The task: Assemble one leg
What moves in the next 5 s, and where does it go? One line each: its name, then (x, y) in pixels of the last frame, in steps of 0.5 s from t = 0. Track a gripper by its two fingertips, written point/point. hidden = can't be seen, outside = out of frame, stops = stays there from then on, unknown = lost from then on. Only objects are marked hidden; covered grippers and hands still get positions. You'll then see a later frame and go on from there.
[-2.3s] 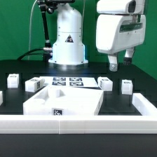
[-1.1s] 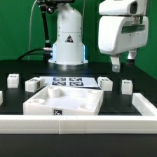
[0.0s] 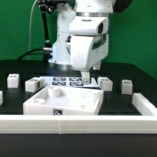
white square tabletop: (66, 102) (66, 102) (67, 102) (68, 103) (70, 103) (71, 103) (80, 105) (95, 106) (107, 106) (108, 106) (108, 106)
gripper: (87, 84)/(94, 78) (78, 95)/(84, 88) (80, 97)/(83, 93) (81, 95)/(82, 95) (81, 95)/(82, 95) (83, 95)/(83, 95) (84, 96)/(84, 96) (98, 98)/(98, 97) (111, 97)/(110, 96) (112, 100)/(109, 93) (112, 101)/(108, 92)

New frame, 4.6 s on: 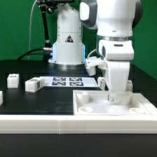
gripper: (112, 100)/(109, 93) (113, 98)/(110, 89) (117, 86)/(117, 79) (114, 85)/(121, 80) (115, 85)/(132, 81) (119, 84)/(140, 82) (121, 84)/(144, 83) (118, 84)/(139, 83) (117, 84)/(139, 84) (118, 87)/(139, 86) (117, 88)/(137, 88)

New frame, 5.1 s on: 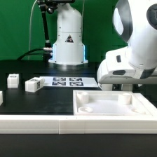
white table leg with tags: (127, 87) (127, 87) (129, 79) (130, 66) (129, 65) (128, 61) (131, 62) (131, 63) (130, 70) (132, 79) (132, 82)
gripper: (119, 88)/(135, 88) (122, 88)/(131, 88) (125, 80)/(134, 79) (126, 68)/(136, 68) (121, 59)/(132, 58) (123, 60)/(133, 59) (126, 58)/(137, 56) (125, 57)/(137, 57) (124, 64)/(136, 63) (127, 73)/(139, 72) (125, 74)/(138, 74)

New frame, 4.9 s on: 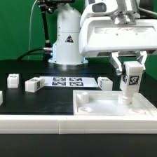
white table leg with tags: (131, 80) (136, 89) (140, 93) (140, 94) (139, 94) (139, 94) stops
gripper: (125, 73)/(138, 73) (129, 82)/(142, 81) (136, 87)/(148, 86) (134, 89)/(146, 88) (128, 90)/(151, 88) (126, 90)/(152, 88) (124, 82)/(150, 80) (125, 87)/(152, 83) (128, 88)/(149, 84) (131, 87)/(143, 85) (131, 86)/(145, 86)

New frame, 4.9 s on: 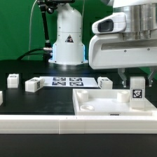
gripper: (131, 87)/(145, 86) (134, 86)/(146, 88) (130, 85)/(150, 88) (126, 87)/(156, 88) (126, 89)/(155, 85) (130, 89)/(151, 86) (132, 89)/(144, 87) (131, 88)/(145, 88) (136, 89)/(147, 91) (132, 88)/(152, 91) (125, 89)/(156, 89)

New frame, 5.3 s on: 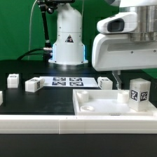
gripper: (125, 89)/(155, 87) (126, 90)/(151, 87) (134, 89)/(145, 88) (132, 89)/(146, 89) (133, 88)/(145, 90) (133, 88)/(143, 90) (125, 88)/(153, 90) (127, 89)/outside (127, 92)/(153, 88) (129, 94)/(146, 91) (132, 93)/(144, 92)

